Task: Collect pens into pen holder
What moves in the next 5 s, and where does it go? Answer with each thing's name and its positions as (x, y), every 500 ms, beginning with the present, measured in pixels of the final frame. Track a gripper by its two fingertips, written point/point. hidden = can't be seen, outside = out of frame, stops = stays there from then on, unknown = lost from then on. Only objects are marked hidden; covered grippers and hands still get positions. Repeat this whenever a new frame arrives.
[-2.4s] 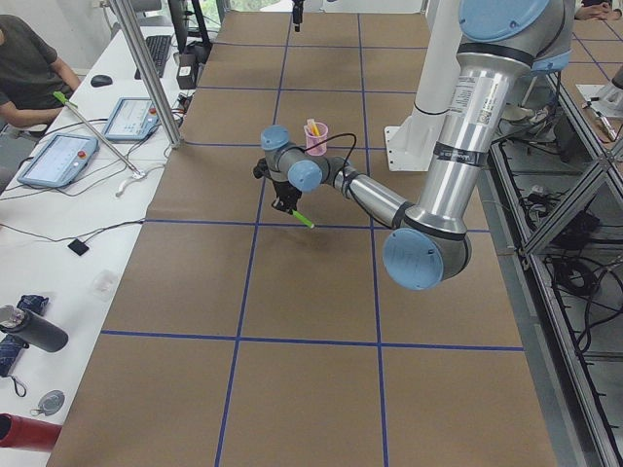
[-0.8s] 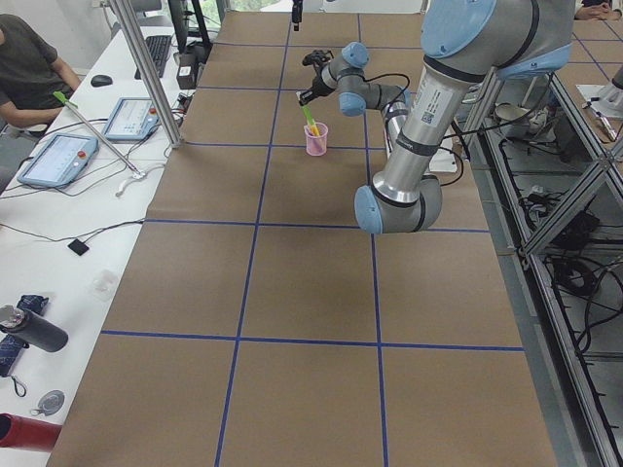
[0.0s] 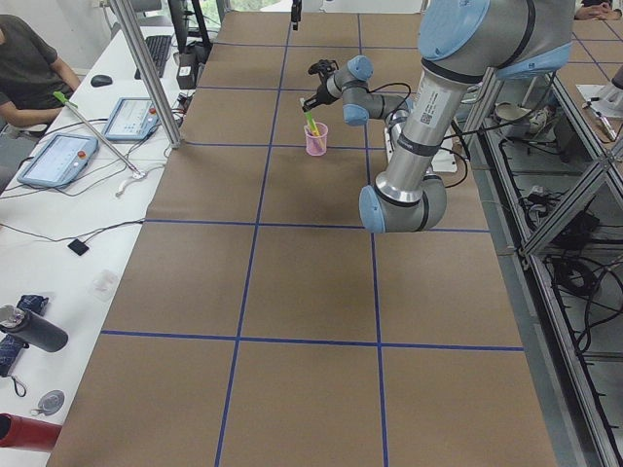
green highlighter pen: (310, 118) (314, 136) stops
robot's left gripper: (304, 110)/(307, 109) (307, 111)/(311, 109) (294, 122)/(311, 115) (265, 191)/(281, 175) (249, 262)/(262, 237) (259, 316)/(271, 286) (262, 315)/(271, 283) (261, 316)/(269, 284) (261, 319)/(268, 287) (258, 321)/(266, 289) (265, 325)/(272, 292)
robot's right gripper: (297, 32)/(300, 24) (296, 33)/(299, 24) (295, 30)/(298, 22) (298, 19)/(299, 11) (300, 11)/(302, 3) (306, 13)/(307, 5) (305, 11)/(306, 4) (307, 8)/outside stops

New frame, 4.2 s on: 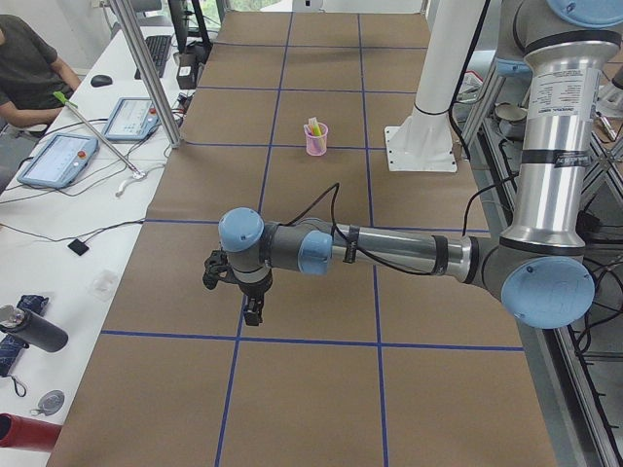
robot's left gripper: (259, 321)/(267, 288) (259, 321)/(267, 289) (267, 326)/(275, 294) stops

